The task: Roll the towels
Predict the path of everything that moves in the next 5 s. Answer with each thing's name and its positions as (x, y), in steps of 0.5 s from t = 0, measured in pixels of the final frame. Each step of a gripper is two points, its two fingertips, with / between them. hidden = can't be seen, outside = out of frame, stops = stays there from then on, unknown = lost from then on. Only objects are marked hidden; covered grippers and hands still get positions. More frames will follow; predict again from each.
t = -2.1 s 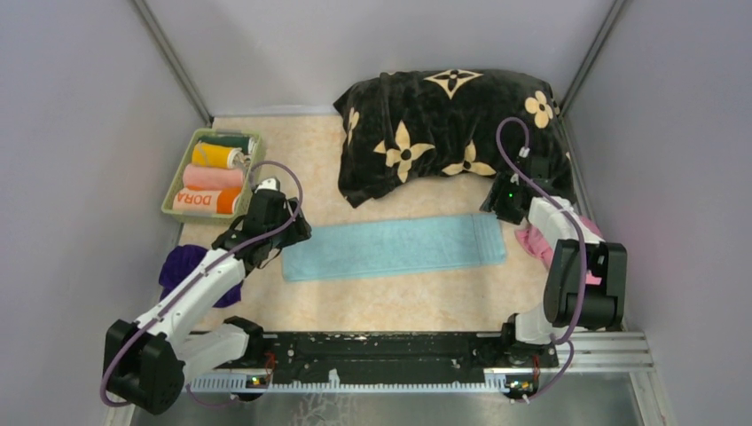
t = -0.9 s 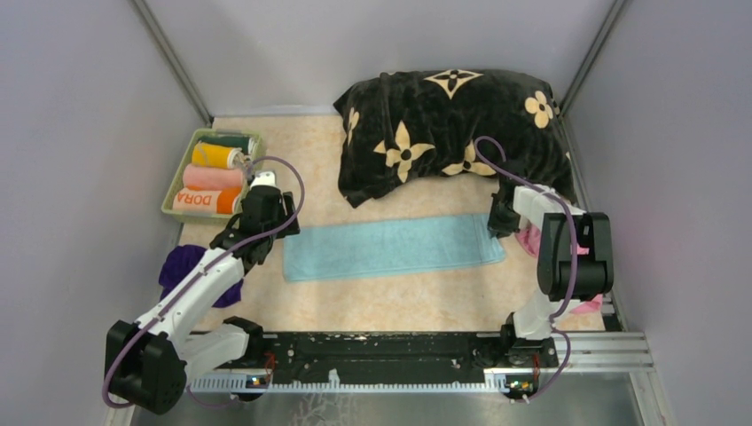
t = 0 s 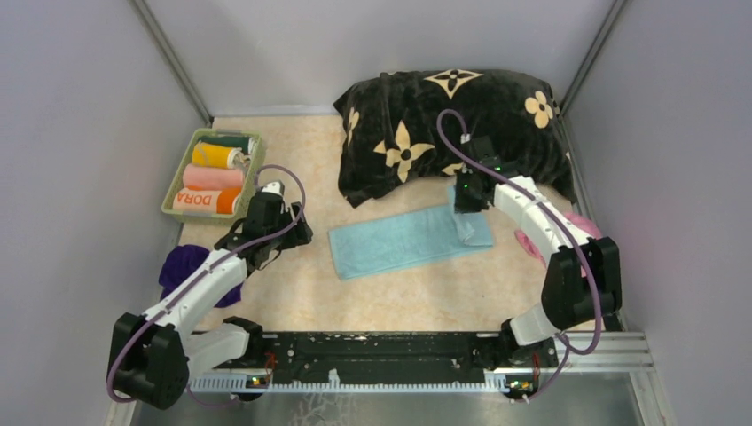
light blue towel: (412, 239) (391, 245) (388, 246) (384, 246) stops
robot's left gripper: (289, 236)/(310, 231) (306, 252)/(324, 246) (320, 260)/(329, 255) (328, 259)/(332, 258) (331, 259)/(334, 257) (331, 259)/(334, 257) (331, 259)/(334, 257) (331, 259)/(335, 257) (306, 262)/(319, 256) (336, 247)/(344, 244) (324, 257)/(332, 252)
robot's right gripper: (458, 210)/(459, 210) (382, 227)/(383, 227) (358, 240)/(359, 240) (349, 236)/(350, 236) (345, 244)/(346, 244) (342, 243)/(343, 243) (341, 241)/(342, 241) (334, 249)/(341, 249) (352, 227)/(366, 226) (406, 236)/(419, 238) (419, 241)/(429, 245)

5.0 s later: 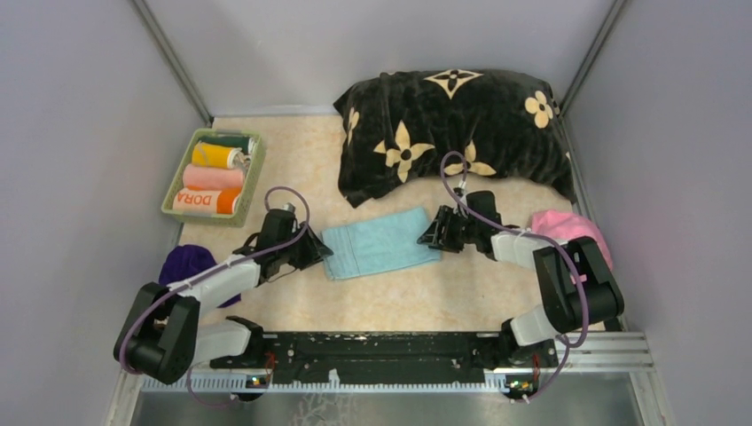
light blue towel: (381, 245) (381, 245) (376, 248) (371, 253) (369, 254) (372, 254) (374, 259) (376, 260) (383, 251) (396, 233) (396, 233)
robot's left gripper: (323, 257)/(331, 252) (331, 231)/(340, 226) (334, 229)/(346, 223) (312, 222)/(331, 216) (308, 263)/(320, 258) (322, 233)/(329, 231) (357, 210)/(373, 212) (325, 198)/(344, 195) (306, 237)/(325, 232) (318, 253)/(334, 247) (336, 268)/(350, 261)
robot's right gripper: (419, 240)/(429, 244) (405, 206)/(414, 209) (415, 216)/(423, 220) (410, 254)/(422, 254) (416, 236)/(428, 234) (407, 274)/(411, 272) (399, 281)/(408, 277) (384, 240)/(395, 235) (371, 222)/(383, 219) (397, 204)/(410, 204) (383, 256)/(395, 247)

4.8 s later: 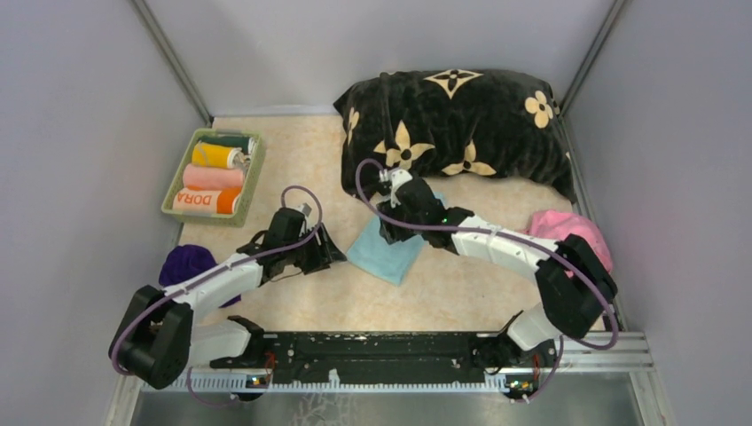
robot's left gripper: (331, 265)/(345, 258) (345, 267)/(356, 259) (354, 263)/(360, 258) (353, 261)/(354, 260) (331, 263)/(335, 260) (321, 263)/(336, 253) (327, 276)/(340, 267) (339, 272)/(351, 263) (344, 264)/(356, 256) (347, 261)/(353, 255) (349, 258)/(355, 253)
robot's right gripper: (382, 231)/(395, 225) (385, 272)/(394, 262) (390, 286)/(398, 276) (388, 283)/(392, 278) (377, 289)/(377, 289) (381, 287)/(382, 287) (384, 284)/(384, 284) (385, 281)/(385, 281) (384, 281)/(385, 281) (387, 272)/(390, 272) (371, 272)/(381, 262)

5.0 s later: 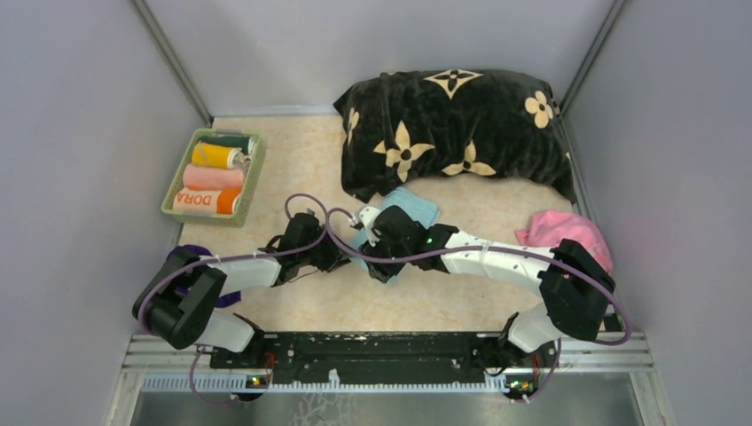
light blue towel: (394, 235) (394, 235) (394, 235) (393, 236) (390, 241) (384, 249) (385, 250) (387, 249) (391, 247) stops
robot's left gripper: (349, 258)/(355, 253) (349, 258)/(355, 252) (347, 258)/(355, 251) (341, 258)/(352, 250) (345, 254)/(354, 248) (322, 274)/(340, 261) (332, 280)/(346, 267) (346, 266)/(355, 257) (352, 261)/(356, 258) stops
robot's right gripper: (371, 274)/(380, 263) (373, 281)/(381, 268) (378, 276)/(384, 267) (378, 274)/(380, 272) (368, 279)/(369, 278) (370, 288)/(371, 287) (375, 284)/(376, 284) (377, 284)/(379, 284) (380, 277)/(389, 274) (371, 288)/(381, 275) (375, 285)/(382, 273)

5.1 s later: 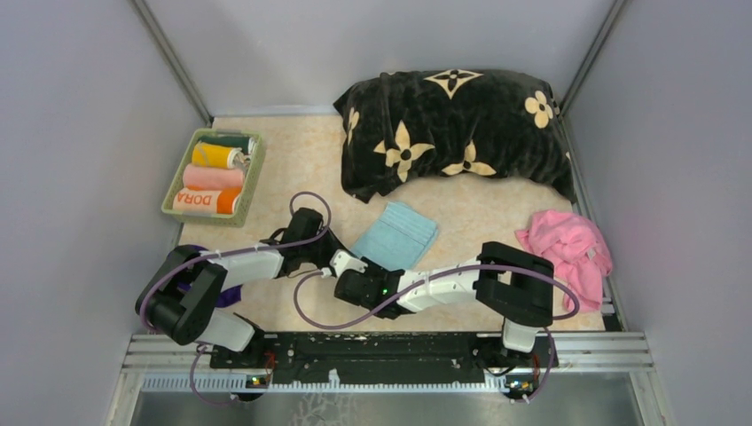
robot's left gripper: (351, 261)/(355, 257) (340, 263)/(345, 259) (316, 260)/(332, 247) (329, 272)/(344, 260) (344, 263)/(351, 257) (347, 263)/(353, 257) (347, 263)/(354, 257) (345, 263)/(356, 255) (329, 267)/(348, 254) (332, 273)/(350, 260) (345, 259)/(361, 248)
robot's right gripper: (377, 283)/(383, 272) (378, 280)/(379, 278) (364, 282)/(365, 281) (369, 282)/(370, 282) (372, 280)/(374, 280) (370, 279)/(381, 271) (367, 290)/(376, 277) stops

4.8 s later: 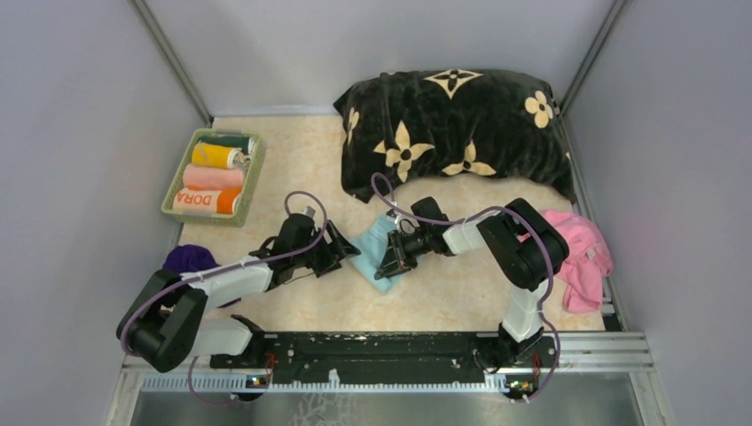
robot's left gripper: (342, 264)/(359, 251) (353, 252)/(363, 245) (357, 250)/(365, 245) (357, 250)/(365, 245) (357, 250)/(367, 243) (342, 259)/(359, 247) (330, 269)/(347, 256) (343, 263)/(359, 249) (354, 255)/(360, 249) stops
robot's right gripper: (377, 278)/(377, 278) (378, 276)/(379, 276) (382, 270)/(392, 263) (370, 281)/(381, 265) (377, 281)/(386, 267) (373, 279)/(376, 275) (368, 281)/(371, 279) (368, 282)/(371, 281) (371, 280)/(375, 279) (369, 279)/(385, 265) (362, 290)/(375, 273)

